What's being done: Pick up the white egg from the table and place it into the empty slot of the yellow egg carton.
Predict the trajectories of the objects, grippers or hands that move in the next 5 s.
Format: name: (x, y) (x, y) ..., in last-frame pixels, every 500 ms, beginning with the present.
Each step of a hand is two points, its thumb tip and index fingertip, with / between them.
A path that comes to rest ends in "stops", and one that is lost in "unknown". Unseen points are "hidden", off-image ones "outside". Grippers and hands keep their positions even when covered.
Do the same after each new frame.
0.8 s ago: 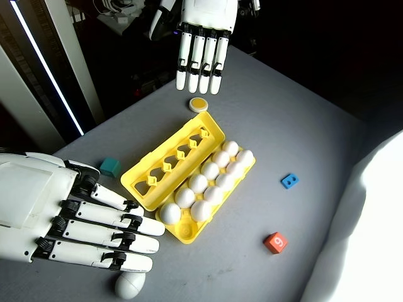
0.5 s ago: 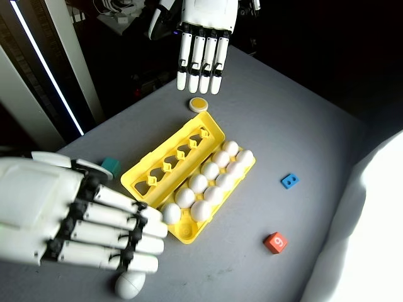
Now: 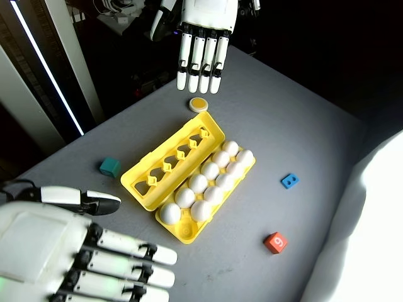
left robot hand: (120, 203)/(176, 257) (112, 242)/(179, 301) (115, 254)/(168, 295) (117, 267)/(158, 289) (123, 273)/(154, 280) (143, 253)/(172, 260) (162, 233)/(190, 240) (173, 221)/(201, 228) (172, 217)/(202, 227) (171, 209)/(202, 227) (169, 201)/(202, 227)

